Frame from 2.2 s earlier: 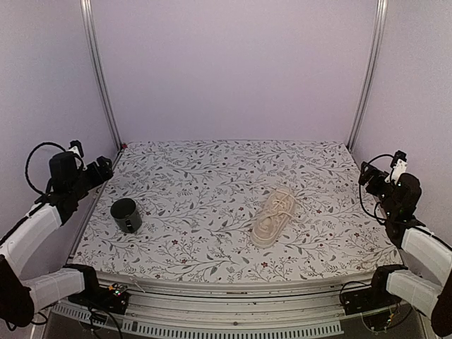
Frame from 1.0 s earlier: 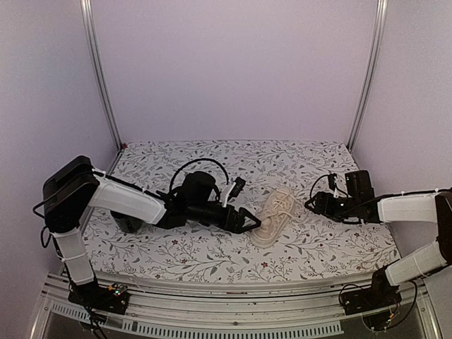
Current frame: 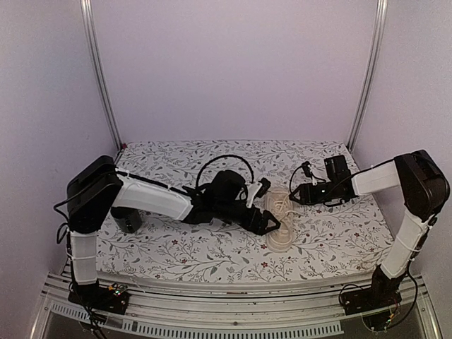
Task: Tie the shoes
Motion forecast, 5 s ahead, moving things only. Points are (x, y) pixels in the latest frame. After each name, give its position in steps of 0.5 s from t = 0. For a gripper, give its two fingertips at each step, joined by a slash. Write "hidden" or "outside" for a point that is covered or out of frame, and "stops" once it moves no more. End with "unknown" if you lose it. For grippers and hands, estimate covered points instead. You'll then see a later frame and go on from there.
beige lace-up sneaker: (280, 218) (280, 219) (280, 219) (278, 219) (274, 219) (273, 218) (273, 218) (265, 225) (258, 235) stops
robot's left gripper: (262, 217)/(279, 225) (279, 200)/(289, 203) (284, 202)/(284, 202) (269, 189)/(269, 189) (271, 192)/(271, 192) (269, 197)/(269, 197) (262, 206)/(262, 206) (258, 222)/(258, 222) (250, 232)/(250, 232) (242, 211)/(254, 214) (258, 210)/(266, 215)
robot's right gripper: (290, 197)/(300, 197) (296, 192)/(306, 192) (298, 189)/(309, 190) (293, 196)/(304, 196) (289, 199)/(301, 197) (288, 200)/(293, 199) (297, 204)/(298, 204) (281, 228)/(281, 228) (276, 247)/(276, 247) (283, 253)/(283, 253) (282, 251)/(283, 252)

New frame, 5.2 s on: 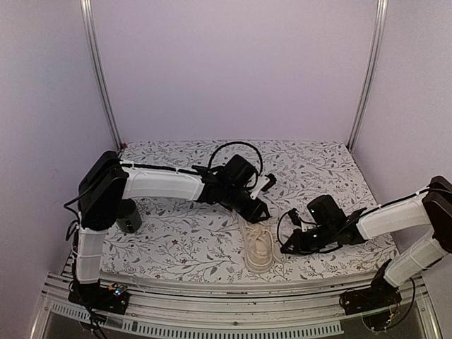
beige lace-up sneaker: (257, 237) (257, 237) (257, 237) (257, 237) (255, 237) (248, 240) stops
robot's left gripper: (260, 211)/(268, 218) (270, 213)/(275, 218) (265, 222)/(269, 227) (266, 228)/(266, 228) (259, 221)/(259, 221) (261, 218)/(261, 218) (260, 215)/(260, 215) (261, 218)/(263, 218) (257, 217)/(260, 217) stops
robot's right gripper: (282, 250)/(282, 250) (282, 251)/(282, 251) (283, 250)/(284, 250) (285, 244)/(285, 244) (290, 215)/(290, 215) (263, 178)/(264, 178) (255, 182)/(256, 182) (253, 177)/(254, 177) stops

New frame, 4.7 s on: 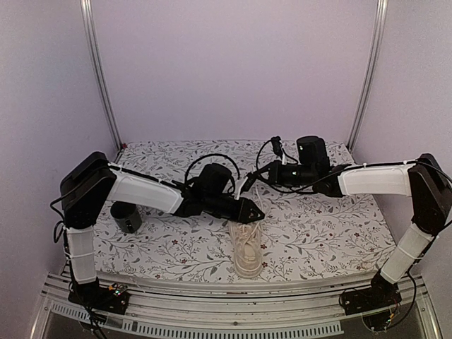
robot's left gripper: (258, 216)/(263, 216) (257, 218)/(262, 219) (259, 224)/(261, 224) (257, 226)/(257, 226) (256, 223)/(256, 223) (255, 221)/(255, 221) stops
robot's right gripper: (254, 175)/(254, 175) (254, 174)/(254, 175) (252, 174)/(253, 174) (243, 175)/(243, 175) (250, 177)/(263, 179) (270, 194)/(279, 193) (258, 197)/(265, 194) (260, 197)/(265, 195) (270, 195)/(271, 194) (270, 209)/(270, 209) (254, 231)/(254, 231)

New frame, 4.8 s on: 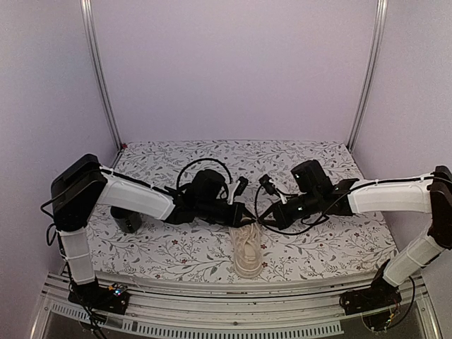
robot's left gripper: (254, 219)/(254, 219) (254, 219)/(254, 219) (254, 219)/(254, 219) (244, 209)/(252, 209) (233, 219)/(237, 218) (237, 222)/(240, 221) (238, 223)/(242, 222) (239, 224)/(242, 221) stops
robot's right gripper: (259, 222)/(259, 221) (253, 230)/(254, 229) (247, 231)/(247, 231) (244, 227)/(244, 227) (243, 225)/(243, 225) stops

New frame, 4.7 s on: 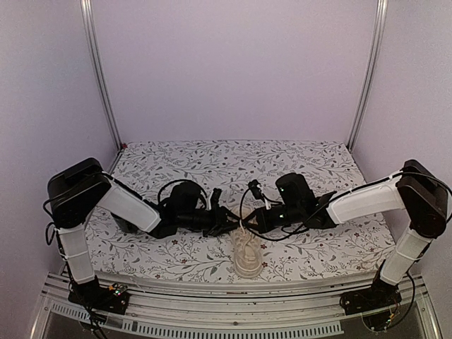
robot's left gripper: (238, 226)/(243, 222) (236, 227)/(240, 223) (233, 228)/(236, 225) (235, 225)/(236, 224) (236, 220)/(236, 220) (232, 219)/(232, 219) (209, 213)/(209, 213) (204, 215)/(204, 215) (205, 215)/(205, 215) (205, 210)/(205, 210) (218, 186)/(218, 186)
robot's right gripper: (242, 224)/(242, 224) (240, 225)/(240, 225) (237, 226)/(237, 226) (237, 225)/(237, 225) (237, 226)/(242, 225) (258, 211)/(271, 207) (234, 188)/(248, 185) (223, 191)/(233, 188) (226, 185)/(227, 185) (239, 168)/(239, 168) (248, 132)/(249, 131)

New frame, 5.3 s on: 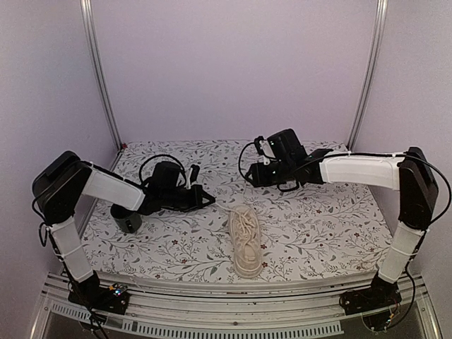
robot's left gripper: (214, 200)/(214, 200) (214, 204)/(214, 204) (214, 205)/(214, 205) (216, 202)/(216, 202) (223, 183)/(223, 183) (228, 179)/(228, 179) (234, 180)/(234, 180) (229, 216)/(238, 223) (233, 234)/(239, 240) (235, 237)/(235, 237) (213, 238)/(213, 238)
robot's right gripper: (246, 178)/(257, 177) (248, 197)/(260, 199) (245, 203)/(248, 203) (247, 182)/(248, 182) (205, 232)/(208, 228) (233, 186)/(247, 178) (233, 193)/(238, 190) (246, 189)/(247, 189) (246, 189)/(247, 189) (253, 187)/(254, 187) (297, 197)/(298, 197)

